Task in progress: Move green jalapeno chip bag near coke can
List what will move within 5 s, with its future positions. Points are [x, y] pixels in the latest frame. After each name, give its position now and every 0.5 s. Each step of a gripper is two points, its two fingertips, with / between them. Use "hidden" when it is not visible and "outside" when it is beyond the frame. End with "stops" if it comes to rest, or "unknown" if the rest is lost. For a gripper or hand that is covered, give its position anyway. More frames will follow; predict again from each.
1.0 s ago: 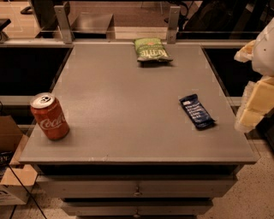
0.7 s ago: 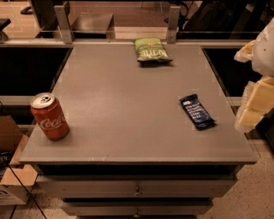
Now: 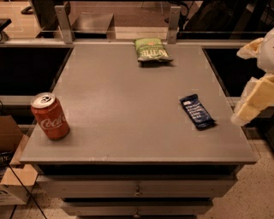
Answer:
robot gripper: [235, 121]/[239, 54] [218, 106]/[228, 46] [210, 95]/[223, 40] [198, 92]/[214, 43] [176, 80]/[196, 37] [163, 69]/[185, 33] [154, 65]/[178, 35] [147, 62]/[171, 38] [142, 60]/[165, 41] [141, 61]/[162, 43] [145, 56]/[156, 46]

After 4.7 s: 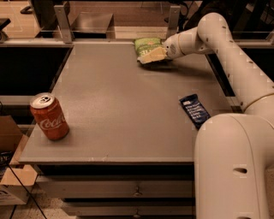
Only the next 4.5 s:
green jalapeno chip bag: [152, 50] [149, 50] [143, 51] [134, 54] [120, 58] [115, 62] [107, 68] [89, 86] [79, 101] [73, 110]
red coke can: [50, 117] [50, 117] [50, 117] [50, 117] [50, 117] [50, 117] [50, 117] [50, 117] [46, 119] [42, 121]
robot gripper: [141, 61]/[161, 44] [147, 54]/[154, 47] [146, 50]/[148, 47] [139, 50]/[140, 46] [127, 52]/[128, 47] [122, 55]/[123, 50] [114, 60]/[115, 56] [97, 76]/[97, 72] [86, 92]/[87, 87] [80, 104]/[81, 98]

